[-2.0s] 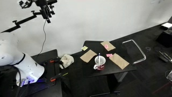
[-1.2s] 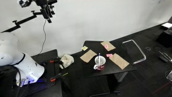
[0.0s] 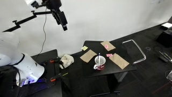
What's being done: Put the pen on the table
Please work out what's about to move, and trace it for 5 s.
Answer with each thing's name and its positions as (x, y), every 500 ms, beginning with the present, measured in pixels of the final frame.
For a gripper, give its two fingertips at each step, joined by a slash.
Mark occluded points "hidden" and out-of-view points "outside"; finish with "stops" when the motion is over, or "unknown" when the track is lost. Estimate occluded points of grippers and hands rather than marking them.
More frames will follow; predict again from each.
gripper: (66, 29)/(60, 24) (70, 32)/(62, 27) (70, 31)/(62, 27) (72, 32)/(63, 27) (81, 35)/(70, 30) (95, 35)/(83, 32) (99, 41)/(87, 37) (100, 42)/(88, 38) (101, 42)/(90, 39) (103, 47)/(91, 45) (104, 54)/(92, 53)

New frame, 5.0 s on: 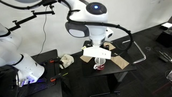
white pen with blue cap: (99, 59) (99, 59) (99, 59) (99, 59) (99, 59) hidden hidden hidden hidden hidden (102, 56)
gripper: (104, 54)/(92, 53) (103, 58)/(93, 56) (103, 58)/(93, 57) (101, 58)/(94, 57) (101, 59)/(95, 58) (102, 60)/(97, 60) (103, 60)/(98, 59) (102, 61)/(98, 60) (101, 61)/(100, 61) (102, 61)/(101, 60) (103, 54)/(102, 54)

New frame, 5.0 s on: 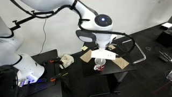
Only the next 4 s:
white pen with blue cap: (102, 56) (101, 47) (98, 46) (99, 49) (99, 52) (100, 54) (102, 55) stops
gripper: (103, 54)/(102, 54) (103, 45)/(101, 45) (99, 44)/(98, 44) (98, 49)/(97, 49) (100, 52)/(99, 52) (101, 53)/(99, 53) (104, 53)/(97, 51) (106, 49)/(97, 47) (104, 43)/(95, 42)

